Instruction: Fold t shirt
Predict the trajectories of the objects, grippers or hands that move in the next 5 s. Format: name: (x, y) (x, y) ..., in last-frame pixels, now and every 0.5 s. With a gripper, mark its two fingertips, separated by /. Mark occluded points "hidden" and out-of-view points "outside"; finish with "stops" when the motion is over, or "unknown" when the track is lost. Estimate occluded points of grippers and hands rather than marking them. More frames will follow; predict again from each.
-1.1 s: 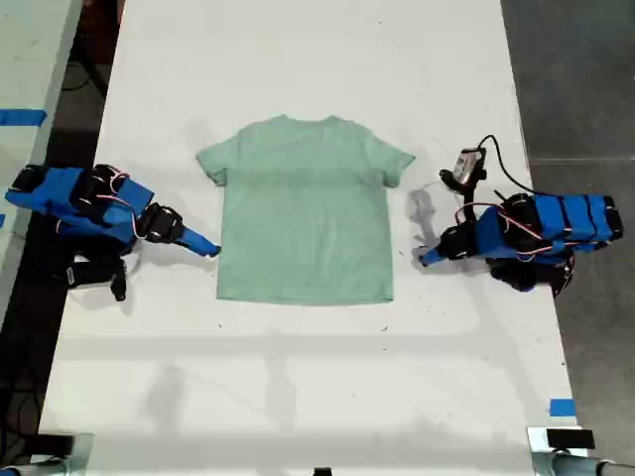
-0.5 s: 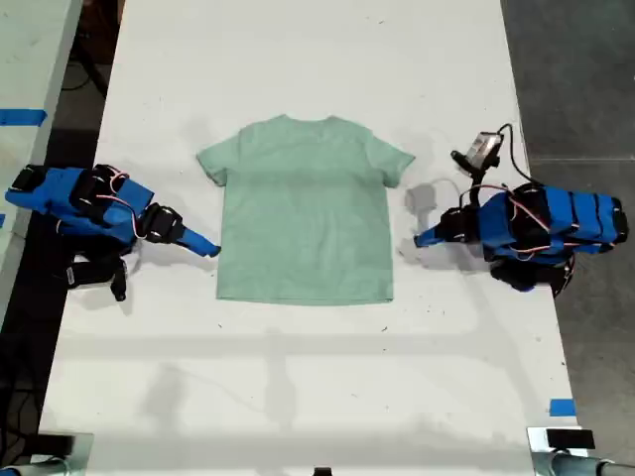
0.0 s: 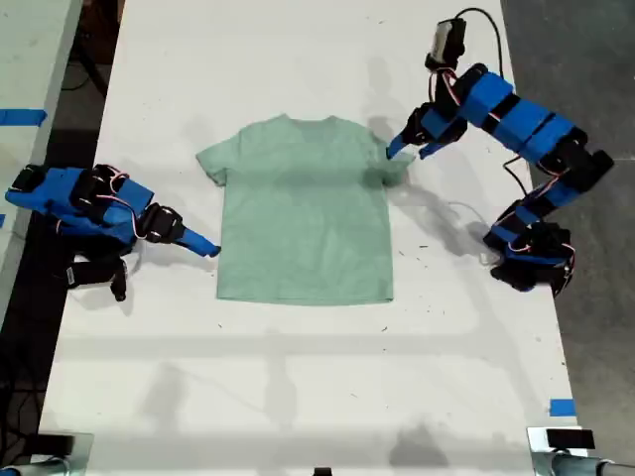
robot's right gripper: (415, 150)/(438, 154) (413, 160)/(432, 163) (408, 149)/(410, 150) (334, 179)/(348, 175) (389, 142)/(392, 142) (420, 236)/(422, 236) stops

